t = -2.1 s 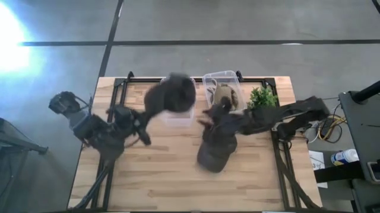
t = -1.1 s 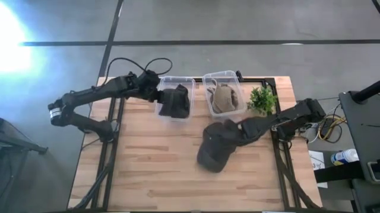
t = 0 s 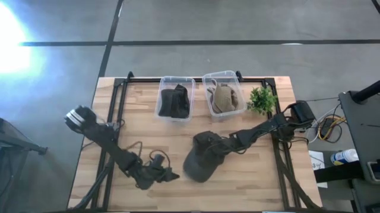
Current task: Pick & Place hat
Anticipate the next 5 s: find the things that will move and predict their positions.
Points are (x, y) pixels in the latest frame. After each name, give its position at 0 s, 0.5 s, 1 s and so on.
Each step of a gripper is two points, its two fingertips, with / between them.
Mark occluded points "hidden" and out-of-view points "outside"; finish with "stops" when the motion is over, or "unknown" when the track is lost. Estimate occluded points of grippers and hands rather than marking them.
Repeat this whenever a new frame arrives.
dark gray baseball cap: (204, 158) (197, 165) (191, 171) (185, 156) (179, 125) (173, 95) (179, 97) (176, 96) (175, 101) stops
robot's left gripper: (176, 176)/(180, 176) (185, 183)/(189, 182) (183, 170)/(186, 170) (172, 157)/(172, 157) (160, 103)/(160, 103) (174, 95)/(174, 95) (183, 98)/(184, 98) (179, 101)/(179, 101) (177, 93)/(179, 93) (177, 83)/(179, 85) (163, 99)/(164, 102)
robot's right gripper: (206, 159)/(210, 156) (196, 165)/(200, 161) (189, 181)/(192, 176) (199, 168)/(202, 162) (207, 139)/(212, 133) (219, 136)/(225, 132) (220, 136)/(226, 133) (220, 137)/(226, 134) (219, 139)/(225, 135) (213, 142)/(217, 136) (227, 133)/(229, 126)

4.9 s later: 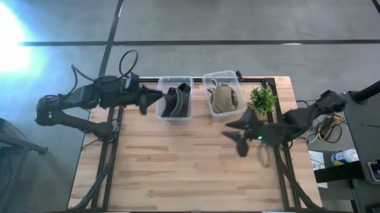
robot's left gripper: (163, 92)/(164, 95) (168, 120)/(167, 124) (149, 122)/(148, 126) (150, 117)/(150, 121) (154, 126)/(154, 129) (154, 131)/(154, 134) (150, 126)/(150, 128) (150, 123)/(150, 126) stops
robot's right gripper: (223, 135)/(225, 127) (220, 146)/(218, 140) (226, 126)/(223, 121) (231, 126)/(230, 121) (230, 129)/(230, 125) (234, 132)/(233, 127) (241, 128)/(239, 123) (242, 132)/(240, 127) stops

